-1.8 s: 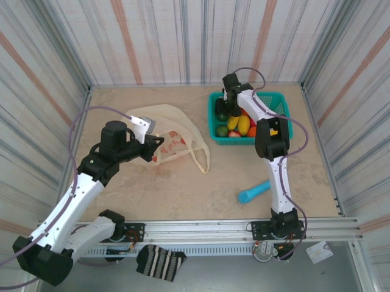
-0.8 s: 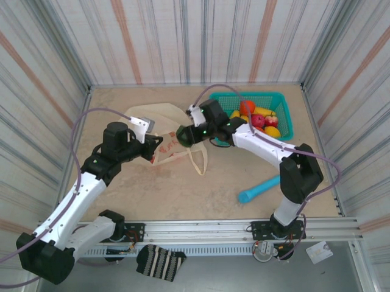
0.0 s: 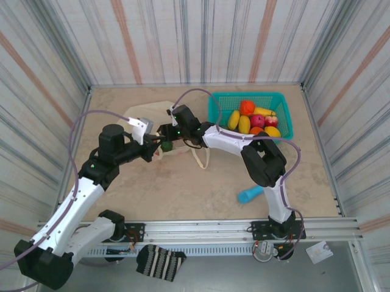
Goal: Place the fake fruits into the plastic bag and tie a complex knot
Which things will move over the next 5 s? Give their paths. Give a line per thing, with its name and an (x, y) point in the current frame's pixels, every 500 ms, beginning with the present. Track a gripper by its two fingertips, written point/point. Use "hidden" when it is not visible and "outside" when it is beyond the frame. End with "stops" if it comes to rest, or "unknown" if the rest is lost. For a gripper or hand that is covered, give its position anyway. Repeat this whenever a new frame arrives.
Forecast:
orange fruit: (247, 108) (247, 108) hidden (247, 108) (246, 108) (234, 110) (188, 125) (169, 143) hidden hidden hidden
robot's right gripper: (158, 133)/(172, 130) (170, 132)/(178, 131) (228, 102)/(239, 104) (241, 106)/(258, 109) (242, 107)/(254, 108) (233, 106)/(245, 107) (182, 131)/(190, 129) (162, 142)/(170, 142) (152, 140)/(166, 139) (172, 135)/(179, 135) (222, 111)/(231, 112)

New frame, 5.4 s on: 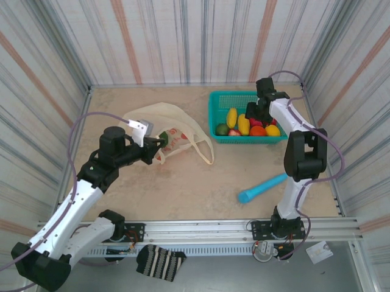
pink-red pomegranate: (257, 120) (257, 120) (256, 117) (248, 109) (210, 121) (177, 140) (173, 135) (173, 133) (174, 133) hidden hidden
robot's left gripper: (164, 142)/(164, 142) (164, 142)/(164, 142) (166, 142)/(166, 142) (166, 143)/(166, 143) (165, 142)/(165, 142) (164, 143)/(164, 143) (164, 143)/(164, 143) (161, 141)/(162, 141) (159, 142)/(159, 142) (157, 141)/(157, 141) (143, 105)/(143, 105)
robot's right gripper: (248, 115)/(262, 118) (250, 119)/(264, 121) (251, 120)/(263, 122) (247, 106)/(259, 108) (206, 122)/(215, 121) (170, 144)/(178, 141) (165, 133)/(177, 130) (169, 141)/(182, 137) (188, 140)/(198, 137) (193, 141)/(193, 141) (196, 79)/(196, 79)

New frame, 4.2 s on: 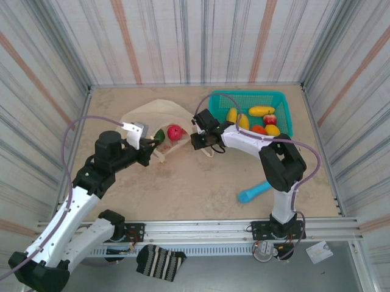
translucent plastic bag with fruit print: (161, 125) (168, 126) (174, 126) (176, 121) (174, 116) (177, 120) stops
dark green avocado: (160, 136) hidden hidden hidden hidden (173, 127) stops
pink-red pomegranate: (174, 133) hidden hidden hidden (184, 119) (186, 121) stops
plump yellow mango: (243, 124) (243, 124) (244, 123) (244, 123) (244, 123) (244, 123) (244, 123) (244, 123) (243, 124) (249, 105) (220, 88)
robot's left gripper: (158, 142)/(158, 142) (154, 135)/(154, 135) (141, 92)/(141, 92) (147, 79)/(147, 79) (159, 103)/(159, 103) (162, 104)/(162, 104) (164, 104)/(164, 104) stops
robot's right gripper: (192, 143)/(202, 140) (194, 124)/(194, 124) (198, 71)/(198, 71) (201, 72)/(201, 72) (193, 91)/(205, 94) (208, 81)/(226, 84) (245, 106)/(259, 111) (240, 114)/(253, 118) (239, 118)/(246, 120) (246, 99)/(252, 102) (221, 68)/(228, 69)

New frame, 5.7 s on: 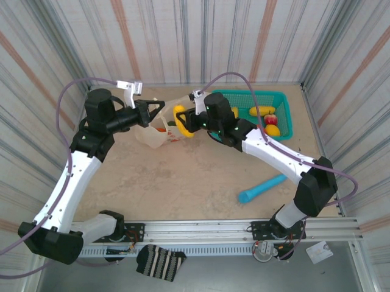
plump yellow mango: (183, 121) (181, 124) (179, 127) (178, 129) stops
small red-yellow apple: hidden hidden hidden hidden (235, 132) (235, 132) (235, 132) (236, 131) (240, 108) (219, 111) (192, 122)
robot's right gripper: (178, 115)/(184, 113) (180, 109)/(187, 108) (172, 106)/(184, 109) (176, 110)/(185, 112) (196, 91)/(203, 93) (238, 110)/(249, 114) (230, 130)/(244, 133) (230, 131)/(241, 133) (236, 110)/(248, 113) (207, 106)/(218, 104) (185, 133)/(196, 128)

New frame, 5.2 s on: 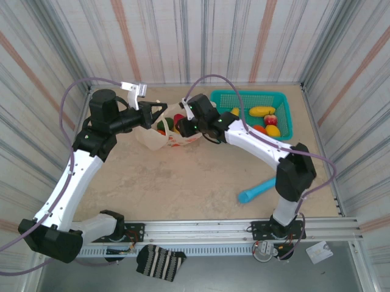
pink-red pomegranate: (180, 120) (186, 124) stops
orange fruit: (258, 131) (258, 131) hidden (258, 131) (258, 131) (258, 131) (255, 130) (252, 122) (239, 97) (201, 114) (189, 118)
robot's right gripper: (177, 127)/(188, 122) (169, 125)/(183, 120) (183, 116)/(191, 114) (219, 86)/(226, 87) (243, 108)/(255, 113) (250, 125)/(268, 130) (247, 132)/(262, 135) (247, 126)/(260, 130) (234, 88)/(246, 92) (190, 118)/(201, 113) (184, 121)/(196, 116)

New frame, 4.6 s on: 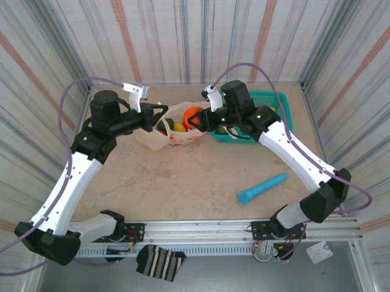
translucent plastic bag with fruit print: (177, 124) (175, 124) (175, 124) (175, 125) (175, 126) (175, 127) (176, 127) (176, 128) (180, 127) (185, 127) (189, 127)
teal plastic basket: (250, 117) (250, 117) (250, 117) (250, 117) (250, 117) (250, 117) (249, 106) (247, 93) stops
orange fruit: (194, 117) (186, 119) (172, 122) (172, 127) (172, 127) (172, 128) (172, 128) (172, 129) (177, 132) (184, 134) (191, 136)
slender yellow fruit: hidden hidden (232, 117) hidden (232, 117) (232, 117) (232, 107) (232, 95) hidden hidden hidden
round green lime: (222, 128) (222, 128) (222, 128) (222, 128) (222, 128) (222, 128) (223, 118) (225, 106) hidden hidden hidden
robot's left gripper: (167, 108)/(167, 108) (166, 108)/(166, 108) (163, 107)/(163, 107) (160, 106)/(160, 106) (161, 107)/(161, 107) (162, 107)/(162, 107) (163, 107)/(163, 107) (165, 108)/(165, 108) (165, 108)/(165, 108) (165, 108)/(165, 108) (160, 94)/(160, 94)
robot's right gripper: (190, 121)/(200, 116) (179, 119)/(191, 115) (166, 119)/(183, 114) (180, 102)/(189, 100) (245, 105)/(254, 108) (257, 144)/(263, 150) (254, 113)/(260, 118) (232, 98)/(243, 100) (215, 142)/(227, 131) (229, 137)/(231, 136) (223, 89)/(223, 89)

